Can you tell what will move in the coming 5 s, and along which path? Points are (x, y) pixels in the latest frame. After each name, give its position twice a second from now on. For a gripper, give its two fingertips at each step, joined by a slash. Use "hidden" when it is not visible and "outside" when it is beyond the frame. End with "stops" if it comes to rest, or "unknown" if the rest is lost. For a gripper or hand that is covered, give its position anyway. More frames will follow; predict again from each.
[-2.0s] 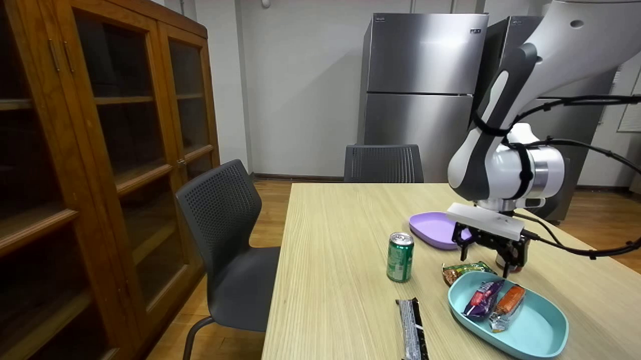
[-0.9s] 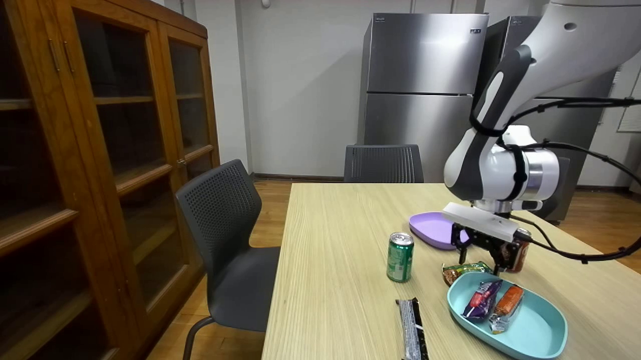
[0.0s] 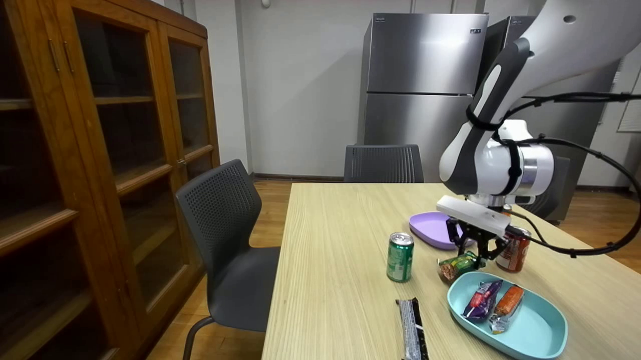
green snack packet: (460, 266) (458, 253) (482, 259) (520, 294) (542, 312) (544, 316) (540, 317) (534, 329) stops
gripper: (477, 267)/(461, 260) (474, 254)/(458, 247) (501, 260)/(482, 253) (540, 294)/(516, 286) (569, 313)/(541, 304) (567, 313)/(540, 305) (560, 314)/(533, 306) (567, 310)/(515, 295) (559, 299)/(503, 284) (539, 299)/(483, 287) (505, 309)/(449, 301)

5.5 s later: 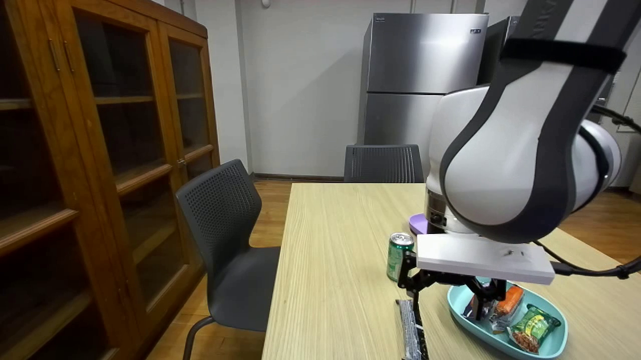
silver and black snack bar: (413, 331) (413, 331) (413, 331) (413, 331) (413, 331) (412, 331) (404, 329) (409, 318) (426, 304) (463, 289) (487, 281)
gripper: (472, 313)/(417, 308) (450, 313)/(398, 309) (438, 317)/(389, 311) (429, 325)/(381, 315) (428, 329)/(380, 316) (427, 330)/(381, 316) (416, 330)/(390, 320) (405, 316)/(393, 312) (429, 300)/(416, 297) (467, 282)/(454, 278) (491, 276)/(478, 272)

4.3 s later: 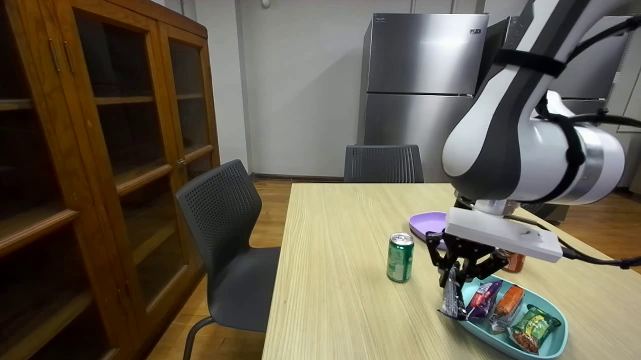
silver and black snack bar: (453, 293) (483, 283) (493, 278) (487, 280) (480, 288) (477, 293) (472, 292) stops
gripper: (455, 288)/(442, 284) (486, 277)/(473, 273) (498, 273)/(485, 269) (490, 276)/(478, 273) (485, 285)/(473, 282) (496, 289)/(467, 281) (508, 285)/(462, 272) (512, 271)/(466, 258) (525, 254)/(479, 242) (542, 253)/(494, 242) (540, 260)/(493, 250)

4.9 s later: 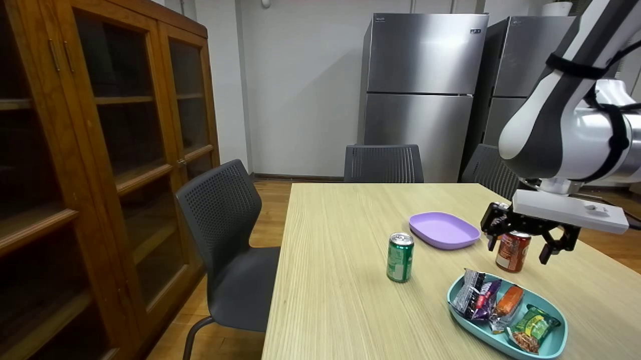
red soda can: (513, 249) (513, 249) (513, 249) (513, 249) (511, 248) (510, 246) (493, 234) (476, 221) (461, 214) (448, 213) (443, 215)
gripper: (539, 260)/(492, 250) (543, 257)/(497, 247) (536, 247)/(493, 239) (533, 244)/(492, 236) (527, 244)/(496, 238) (525, 243)/(499, 237) (514, 229)/(488, 224) (492, 217)/(468, 213) (472, 211)/(450, 207) (459, 210)/(438, 206) (454, 213)/(433, 209)

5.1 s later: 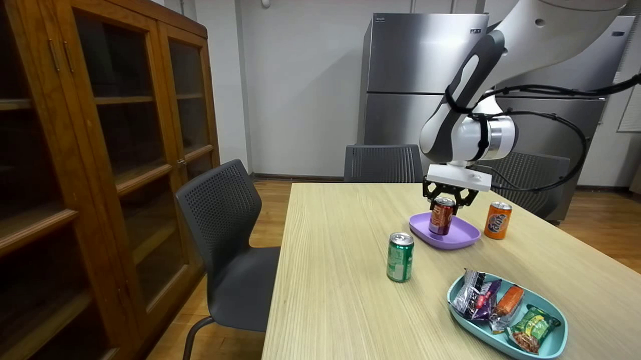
gripper: (453, 213)/(432, 209) (448, 212)/(428, 209) (443, 213)/(423, 209) (447, 206)/(418, 201) (453, 192)/(424, 186) (476, 186)/(444, 180) (506, 193)/(472, 187) (526, 197)/(489, 191) (527, 201)/(490, 194) (533, 205)/(496, 198) (527, 204)/(491, 197)

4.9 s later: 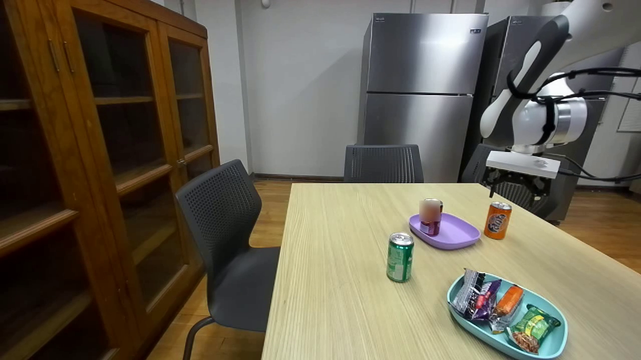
orange soda can: (498, 221) (498, 221) (498, 221) (498, 221) (497, 220) (495, 216) (486, 210) (473, 206) (459, 203) (451, 205) (450, 207)
gripper: (529, 205)/(493, 197) (521, 205)/(487, 198) (516, 208)/(482, 201) (517, 211)/(484, 204) (512, 213)/(490, 209) (510, 211)/(489, 207) (503, 200)/(482, 196) (488, 195)/(467, 191) (472, 196)/(452, 191) (464, 198)/(444, 194) (462, 202)/(443, 197)

